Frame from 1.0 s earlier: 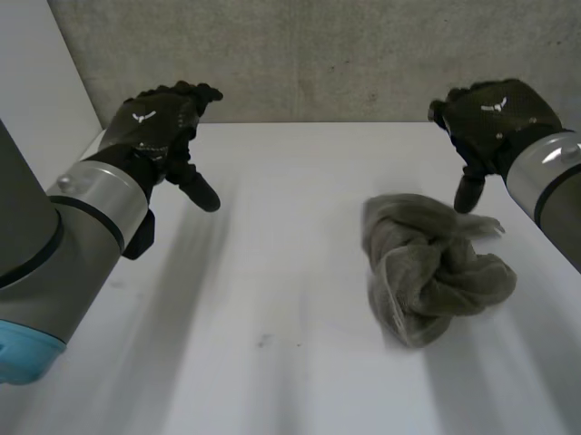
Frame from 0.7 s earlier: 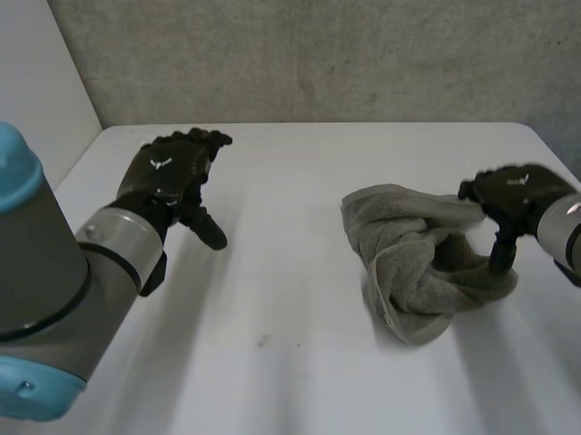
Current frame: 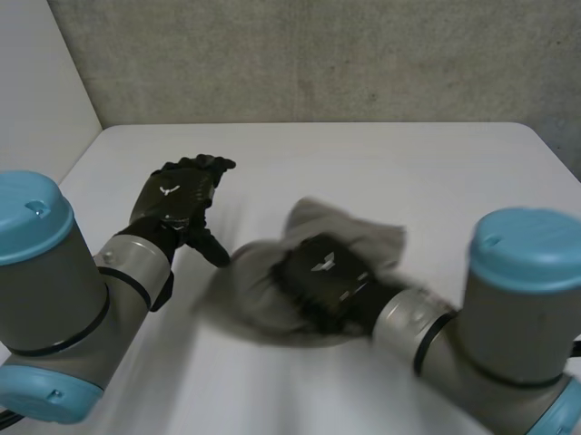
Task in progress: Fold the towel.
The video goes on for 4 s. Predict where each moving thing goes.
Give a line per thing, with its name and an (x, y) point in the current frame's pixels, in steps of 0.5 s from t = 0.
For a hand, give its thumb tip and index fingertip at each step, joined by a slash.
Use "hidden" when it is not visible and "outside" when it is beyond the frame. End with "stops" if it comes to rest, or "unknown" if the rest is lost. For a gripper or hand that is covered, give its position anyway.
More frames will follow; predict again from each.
gray towel: (314, 269) (269, 318) (272, 319) (275, 317) (284, 279) (298, 159) (301, 180) (304, 201) (306, 217)
left hand: (224, 261)/(231, 165) (203, 266)/(209, 178) (188, 308)/(197, 235) (175, 340)/(186, 284) (183, 257)/(189, 234) (176, 157)/(185, 137) (172, 160)/(180, 142) (167, 163)/(176, 146) (164, 166)/(172, 150)
right hand: (314, 332)/(272, 277) (307, 362)/(254, 291) (317, 332)/(272, 274) (327, 297)/(291, 252) (334, 191)/(319, 171) (406, 129)/(400, 110) (410, 192)/(404, 155) (413, 254)/(408, 200) (416, 299)/(410, 232)

